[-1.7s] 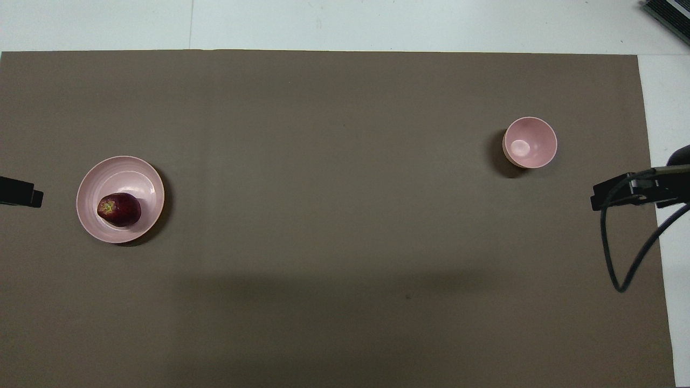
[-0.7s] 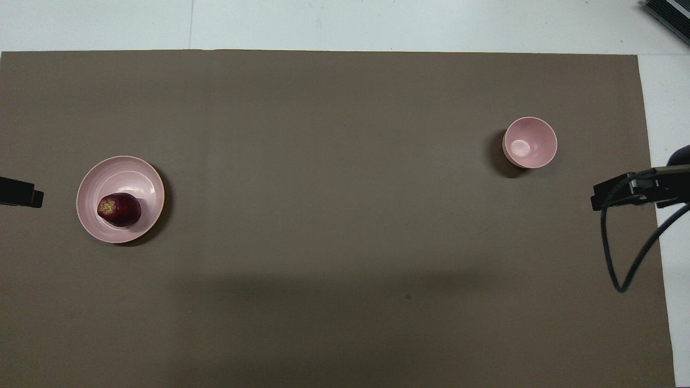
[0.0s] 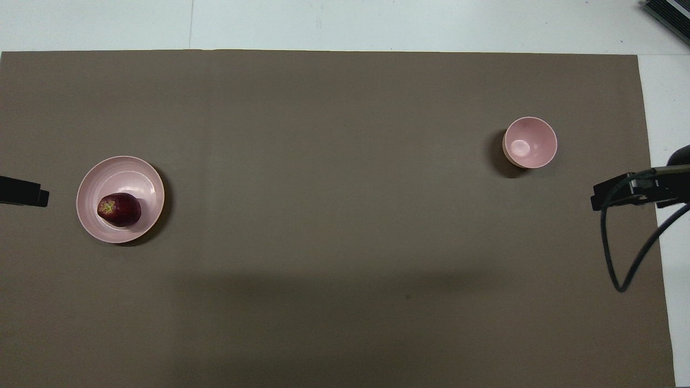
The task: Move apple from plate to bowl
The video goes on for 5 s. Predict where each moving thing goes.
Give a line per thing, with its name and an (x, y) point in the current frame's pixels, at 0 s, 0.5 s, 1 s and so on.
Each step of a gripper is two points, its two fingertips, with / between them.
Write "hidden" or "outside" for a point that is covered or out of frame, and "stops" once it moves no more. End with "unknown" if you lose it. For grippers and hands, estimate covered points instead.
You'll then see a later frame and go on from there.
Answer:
dark red apple: (119, 209) (119, 209) (119, 209) (119, 209) (119, 209) (120, 208) (117, 190) (151, 180) (211, 179) (266, 176) (309, 177)
robot's left gripper: (39, 198)/outside (80, 194)/(22, 190) (109, 196)/(60, 191) (125, 196)/(82, 191) (130, 203)/(89, 200) (133, 210)/(98, 207) (127, 192)/(92, 190) (159, 182)/(126, 179) (233, 181)/(204, 183) (275, 171)/(252, 180) (324, 171)/(300, 182)
robot's right gripper: (656, 201)/(596, 203) (656, 201)/(596, 203) (656, 201)/(596, 203) (656, 201)/(596, 203) (656, 201)/(596, 203) (654, 196)/(595, 194) (610, 213)/(560, 195) (548, 226)/(507, 193) (485, 229)/(453, 188) (427, 220)/(408, 174) (380, 206)/(371, 159)

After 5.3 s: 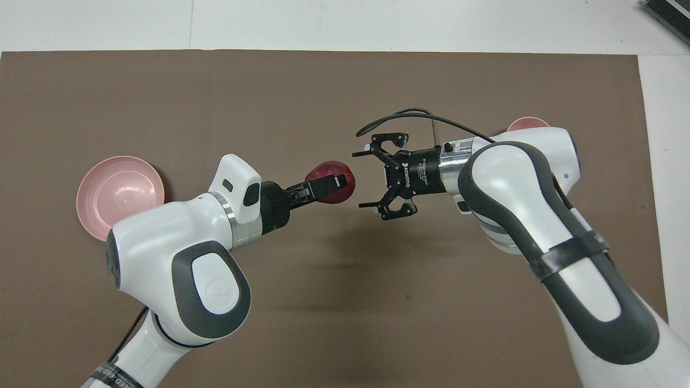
dark red apple: (330, 182) (337, 183) (339, 185) (340, 186) (341, 184) (375, 176) (425, 161) (467, 148) (511, 115) (537, 124) (529, 142)
robot's left gripper: (343, 178)/(318, 188) (350, 179)/(325, 189) (353, 181)/(327, 190) (352, 181)/(327, 190) (355, 181)/(323, 192) (305, 188)/(274, 196) (225, 201)/(187, 197) (118, 185)/(65, 176) (43, 188)/outside (37, 184)/outside (36, 183)/outside
robot's right gripper: (360, 203)/(354, 157) (345, 209)/(338, 162) (338, 208)/(331, 166) (337, 206)/(331, 167) (338, 204)/(332, 165) (376, 192)/(366, 156) (425, 170)/(411, 142) (477, 150)/(449, 135) (524, 112)/(491, 110) (551, 126)/(519, 124) (541, 144)/(510, 142)

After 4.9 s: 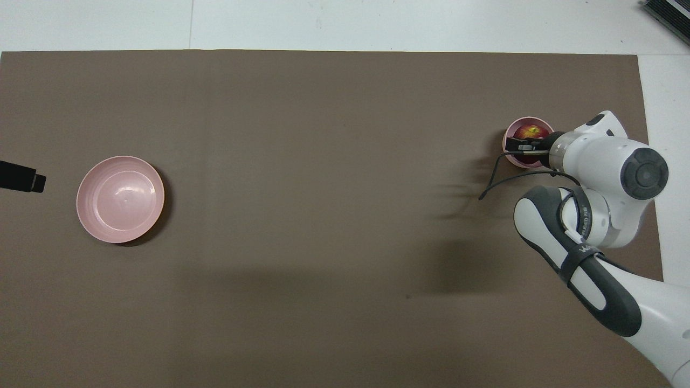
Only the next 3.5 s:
robot's right gripper: (542, 142)/(511, 140) (547, 140)/(509, 138) (566, 138)/(525, 136) (590, 150)/(544, 148) (633, 190)/(579, 187) (657, 214)/(598, 209) (670, 195)/(609, 191) (669, 190)/(608, 185)

